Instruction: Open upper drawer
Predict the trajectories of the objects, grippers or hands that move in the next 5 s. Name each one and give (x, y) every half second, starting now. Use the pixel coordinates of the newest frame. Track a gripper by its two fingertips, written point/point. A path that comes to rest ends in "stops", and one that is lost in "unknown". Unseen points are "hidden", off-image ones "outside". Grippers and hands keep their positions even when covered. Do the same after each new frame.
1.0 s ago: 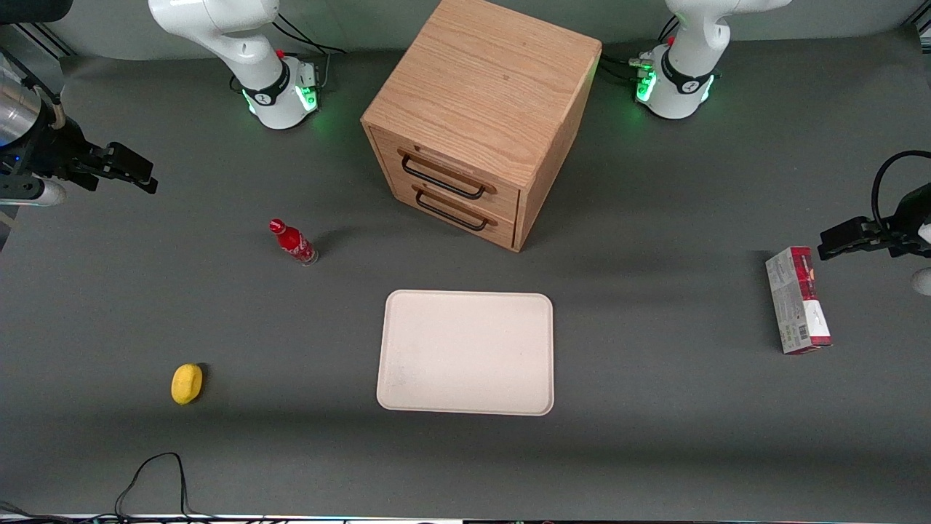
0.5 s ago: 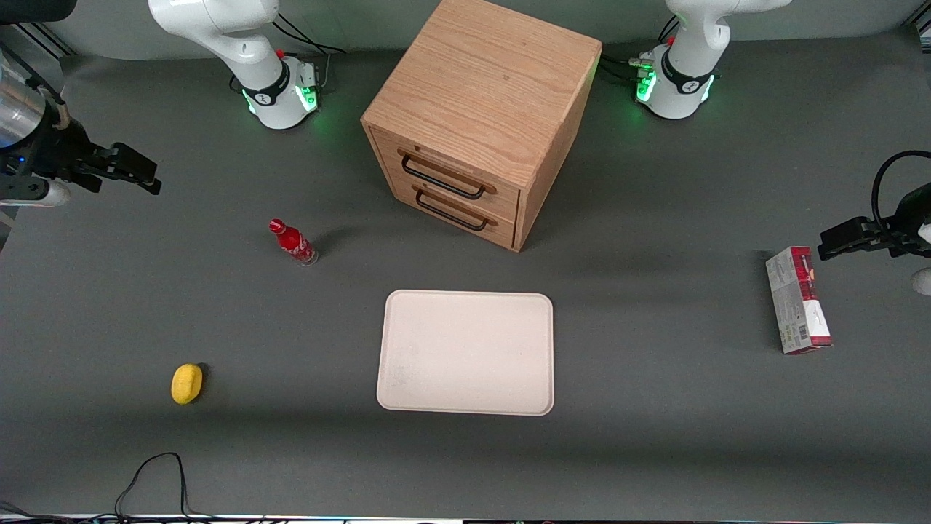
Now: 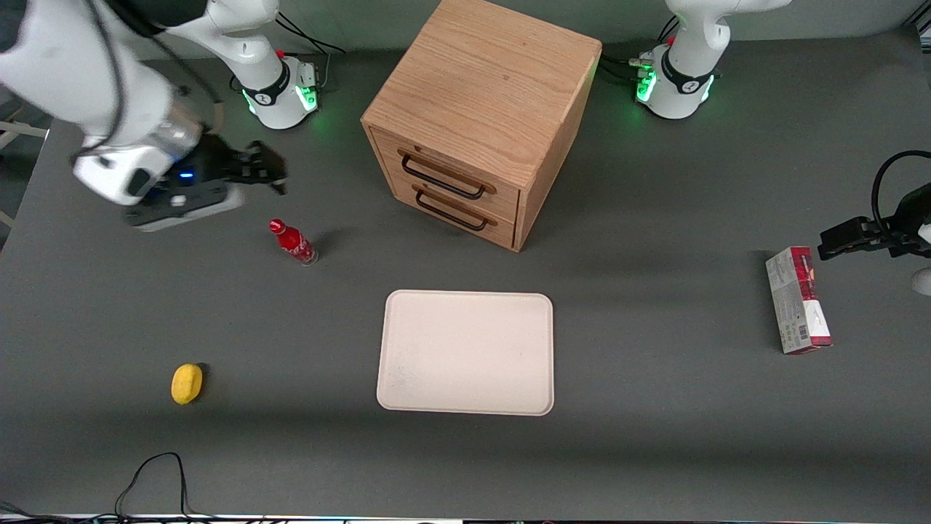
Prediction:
wooden upper drawer with black handle: (471, 124) (471, 124) (471, 124) (471, 124) (471, 124) (471, 124) (470, 127) (467, 133) (447, 170) (429, 204) (417, 226)
gripper: (222, 206)/(277, 190) (345, 183)/(388, 148) (404, 198)/(434, 158) (413, 206)/(440, 165) (415, 215)/(440, 175) (419, 218)/(443, 178) (420, 225)/(443, 186) (410, 238)/(432, 198) (382, 269)/(404, 228) (345, 305)/(367, 262) (326, 327)/(351, 283)

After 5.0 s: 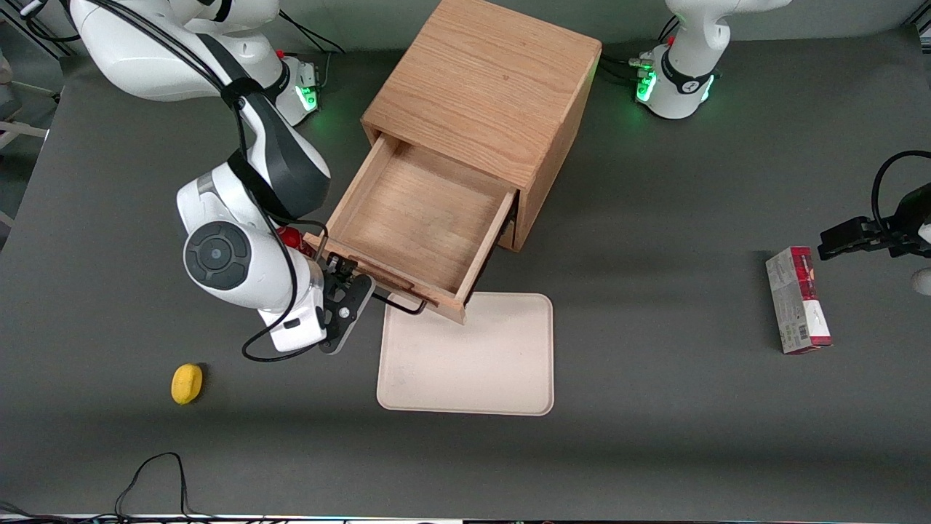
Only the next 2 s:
gripper: (325, 328)/(350, 284) (271, 357)/(309, 310) (148, 279)/(203, 250) (114, 177)/(172, 169) (109, 176)/(166, 169)

